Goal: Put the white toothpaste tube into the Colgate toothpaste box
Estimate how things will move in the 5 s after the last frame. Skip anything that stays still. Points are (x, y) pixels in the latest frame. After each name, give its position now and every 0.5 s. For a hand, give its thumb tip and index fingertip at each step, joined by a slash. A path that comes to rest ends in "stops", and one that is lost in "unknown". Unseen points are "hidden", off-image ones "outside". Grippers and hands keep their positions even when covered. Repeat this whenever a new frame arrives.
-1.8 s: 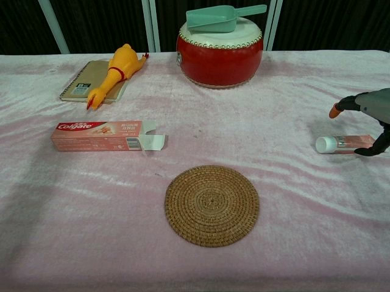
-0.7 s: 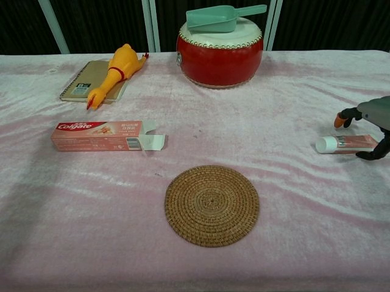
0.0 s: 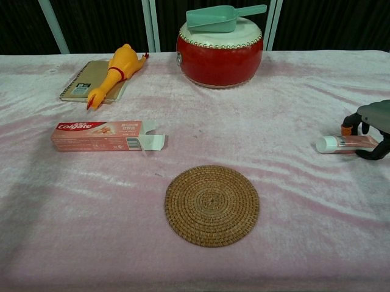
pink Colgate toothpaste box: (105, 136) (105, 136) (105, 136) (105, 136) (106, 136) (112, 123) (150, 86) (178, 69) (199, 58) (210, 57) (216, 57)
white-capped toothpaste tube: (350, 144) (349, 135) (354, 122) (358, 113) (361, 111) (355, 99) (333, 49) (308, 18) (290, 0) (283, 0) (284, 2)
left robot hand: outside outside (34, 136)/(54, 74) (65, 148)/(83, 102) (91, 149)/(102, 121) (100, 132)/(108, 108) (136, 101)/(140, 74) (165, 87)/(164, 60) (186, 76)/(184, 51) (197, 75)/(195, 49) (202, 76)/(200, 50)
right robot hand: (356, 152)/(346, 136) (350, 141)/(346, 126) (355, 128)/(352, 113) (361, 119)/(358, 104) (365, 117)/(363, 102) (360, 106)/(357, 89) (336, 55)/(331, 38) (318, 21)/(311, 14) (303, 0)/(296, 0) (295, 1)/(290, 0) (295, 5)/(290, 0)

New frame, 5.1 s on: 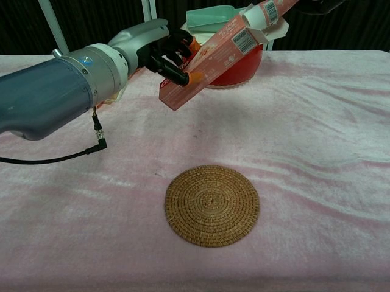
pink Colgate toothpaste box: (217, 57) (218, 58) (220, 60) (223, 59) (234, 45) (234, 30) (217, 21) (197, 14) (161, 56) (117, 118) (120, 139)
white-capped toothpaste tube: (284, 2) (283, 9) (278, 13) (272, 19) hidden hidden hidden hidden hidden hidden hidden
left robot hand: (203, 76)/(200, 50) (203, 77)/(201, 52) (206, 79)/(203, 54) (209, 77)/(207, 53) (219, 65)/(216, 39) (224, 50)/(218, 23) (214, 37)/(205, 10) (196, 28)/(186, 2) (151, 72)/(148, 44) (105, 131)/(108, 105) (74, 130)/(80, 77)
right robot hand: (296, 5)/(290, 0) (293, 12)/(286, 0) (291, 13)/(283, 0) (289, 13)/(279, 1) (291, 6)/(284, 0) (293, 2)/(286, 0) outside outside outside outside outside

